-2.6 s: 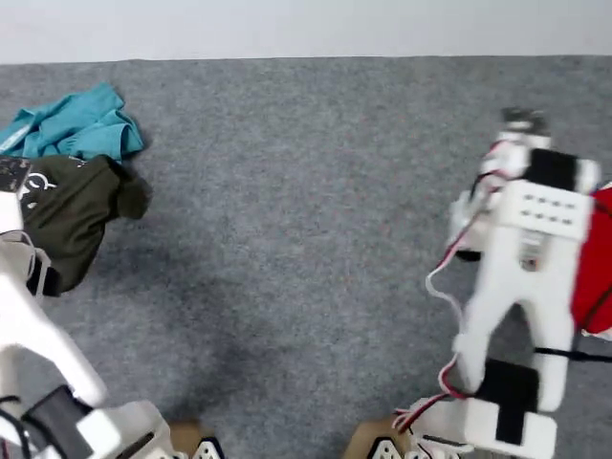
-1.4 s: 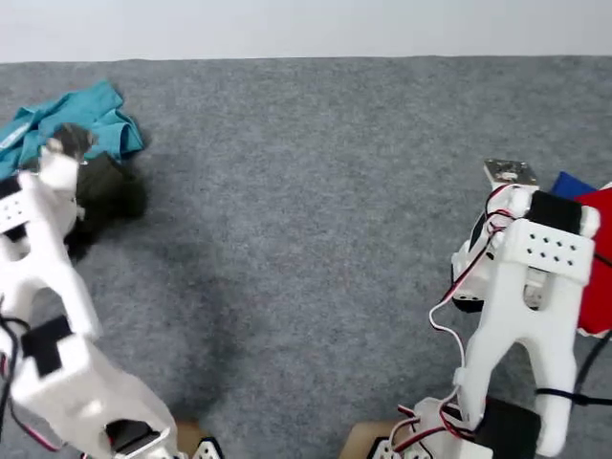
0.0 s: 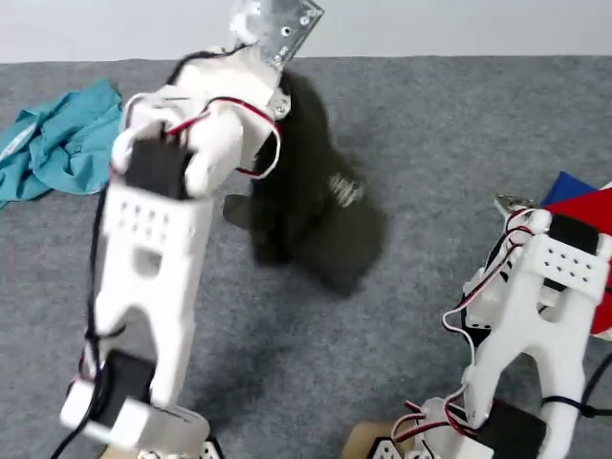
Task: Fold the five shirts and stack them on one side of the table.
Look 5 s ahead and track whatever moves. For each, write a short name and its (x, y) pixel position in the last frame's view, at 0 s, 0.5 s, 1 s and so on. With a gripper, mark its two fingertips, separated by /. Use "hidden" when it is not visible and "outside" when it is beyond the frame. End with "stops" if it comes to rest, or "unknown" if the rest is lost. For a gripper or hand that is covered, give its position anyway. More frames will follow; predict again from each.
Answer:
dark olive printed shirt: (308, 196) (290, 218) (283, 213) (280, 211) (280, 211) (282, 212) (294, 215) (321, 226) (327, 230) stops
left gripper: (285, 88)/(277, 82) (239, 172)/(229, 164) (195, 133)/(175, 126) (116, 141)/(93, 137) (77, 169)/(54, 166) (78, 177)/(55, 173) (78, 177)/(55, 173) (79, 178)/(56, 174) (83, 185)/(60, 181) (85, 188)/(62, 185) (95, 187)/(72, 183)
right gripper: (478, 331)/(489, 335) (478, 331)/(489, 335) (418, 291)/(433, 283) (342, 273)/(364, 259) (299, 277)/(316, 265) (329, 267)/(340, 260) (396, 244)/(404, 239) (429, 214)/(446, 205) (345, 207)/(366, 190) (274, 218)/(293, 198) (269, 220)/(281, 208)

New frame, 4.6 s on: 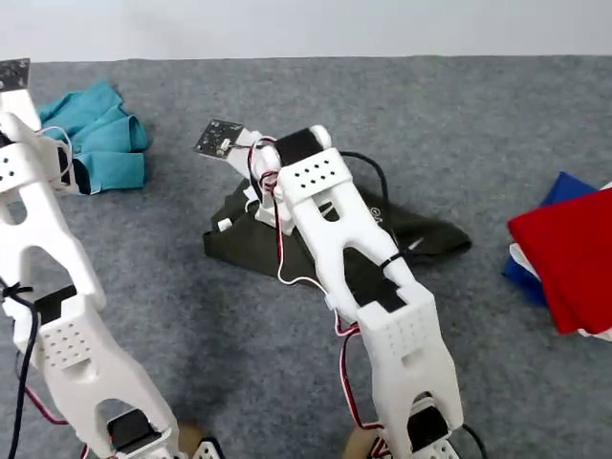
dark olive printed shirt: (327, 230) (327, 232) (330, 235) (333, 237) (337, 240) (337, 240) (337, 240) (337, 240) (337, 239) (337, 218) (345, 224)
left gripper: (85, 188)/(62, 185) (98, 186)/(75, 183) (112, 183)/(89, 180) (127, 180)/(103, 177) (142, 177)/(117, 174) (142, 177)/(117, 174) (142, 177)/(117, 174) (142, 177)/(117, 174) (142, 177)/(117, 174) (142, 177)/(117, 174) (154, 167)/(129, 163)
right gripper: (268, 220)/(287, 201) (269, 220)/(279, 210) (273, 222)/(285, 210) (276, 224)/(291, 210) (280, 227)/(297, 210) (279, 233)/(297, 217) (273, 234)/(290, 218) (271, 234)/(282, 224) (282, 227)/(290, 220) (315, 180)/(322, 174) (399, 216)/(406, 209)

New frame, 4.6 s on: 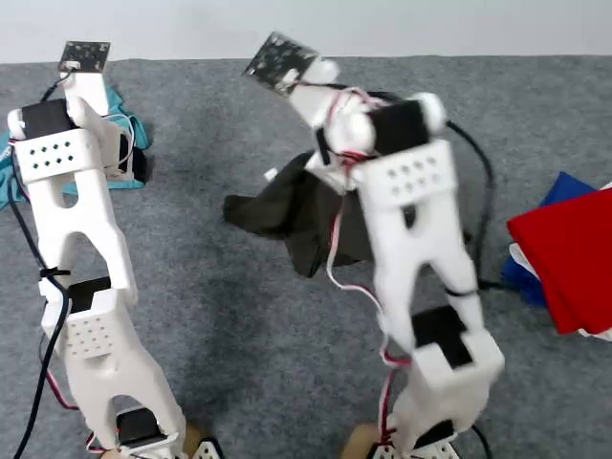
dark olive printed shirt: (337, 212) (347, 227) (368, 240) (378, 246) (380, 247) (379, 245) (368, 226) (328, 217) (273, 272) (218, 327) (225, 325)
left gripper: (142, 177)/(117, 174) (157, 165)/(133, 161) (252, 243)/(232, 225) (287, 281)/(271, 260) (299, 264)/(287, 252) (303, 246)/(296, 240) (278, 187)/(271, 181) (231, 131)/(222, 125) (212, 162)/(204, 156) (193, 193)/(185, 187) (164, 222)/(156, 216)
right gripper: (322, 169)/(330, 163) (418, 227)/(426, 221) (478, 270)/(484, 263) (489, 271)/(496, 264) (490, 270)/(496, 263) (489, 268)/(495, 261) (493, 255)/(501, 248) (495, 235)/(506, 228) (482, 237)/(502, 225) (469, 239)/(497, 223) (462, 245)/(490, 228)

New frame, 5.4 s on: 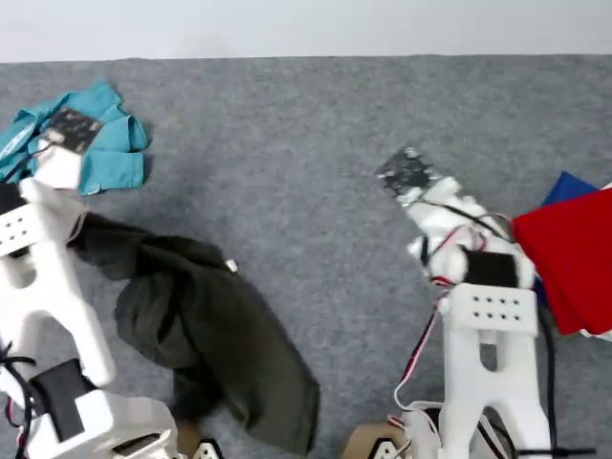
dark olive printed shirt: (206, 323) (208, 328) (208, 330) (208, 330) (208, 330) (205, 329) (205, 329) (205, 329) (217, 302) (252, 282) (284, 252)
left gripper: (78, 237)/(71, 231) (90, 263)/(82, 258) (96, 275)/(87, 271) (96, 275)/(87, 271) (93, 273)/(84, 268) (73, 260)/(60, 254) (51, 285)/(28, 273) (48, 296)/(25, 284) (62, 275)/(37, 262) (63, 269)/(39, 256) (79, 261)/(55, 246)
right gripper: (419, 252)/(444, 235) (329, 235)/(350, 218) (267, 235)/(286, 218) (231, 248)/(247, 231) (200, 257)/(215, 240) (203, 239)/(219, 222) (184, 263)/(198, 246) (191, 259)/(198, 252) (229, 196)/(235, 189) (305, 147)/(312, 140) (357, 118)/(365, 112)

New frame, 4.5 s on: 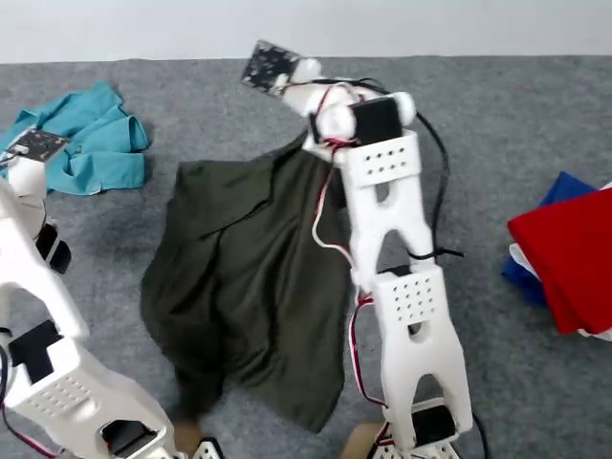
dark olive printed shirt: (254, 281) (286, 250) (301, 237) (302, 236) (302, 236) (302, 236) (302, 236) (302, 235) (302, 233) (304, 228) (304, 226)
left gripper: (63, 269)/(39, 255) (80, 261)/(56, 246) (94, 255)/(70, 239) (98, 253)/(75, 237) (98, 253)/(75, 237) (98, 253)/(75, 237) (98, 253)/(75, 237) (101, 258)/(77, 241) (104, 263)/(80, 247) (138, 251)/(117, 232) (177, 306)/(163, 283)
right gripper: (310, 143)/(318, 137) (360, 116)/(368, 110) (366, 116)/(383, 104) (353, 123)/(378, 107) (351, 162)/(376, 145) (352, 255)/(376, 238) (354, 349)/(376, 332) (351, 357)/(366, 345) (347, 345)/(355, 339) (359, 314)/(366, 308) (371, 299)/(379, 293)

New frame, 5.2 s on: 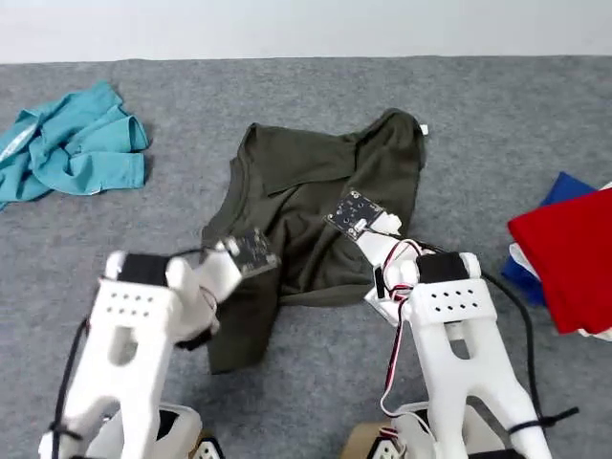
dark olive printed shirt: (304, 226) (307, 226) (307, 226) (307, 226) (307, 226) (307, 224) (314, 215) (288, 203) (279, 255) (289, 283) (292, 273)
left gripper: (195, 346)/(184, 321) (208, 381)/(199, 356) (220, 386)/(208, 361) (219, 382)/(209, 362) (215, 375)/(208, 363) (213, 360)/(208, 353) (210, 290)/(203, 283) (95, 160)/(88, 153) outside outside (13, 153)/(4, 149)
right gripper: (377, 297)/(384, 291) (385, 293)/(393, 286) (385, 293)/(393, 286) (385, 293)/(393, 286) (385, 293)/(393, 286) (388, 288)/(395, 281) (405, 281)/(413, 275) (482, 265)/(492, 261) (567, 256)/(579, 254) (592, 255)/(604, 253) (589, 252)/(600, 251)

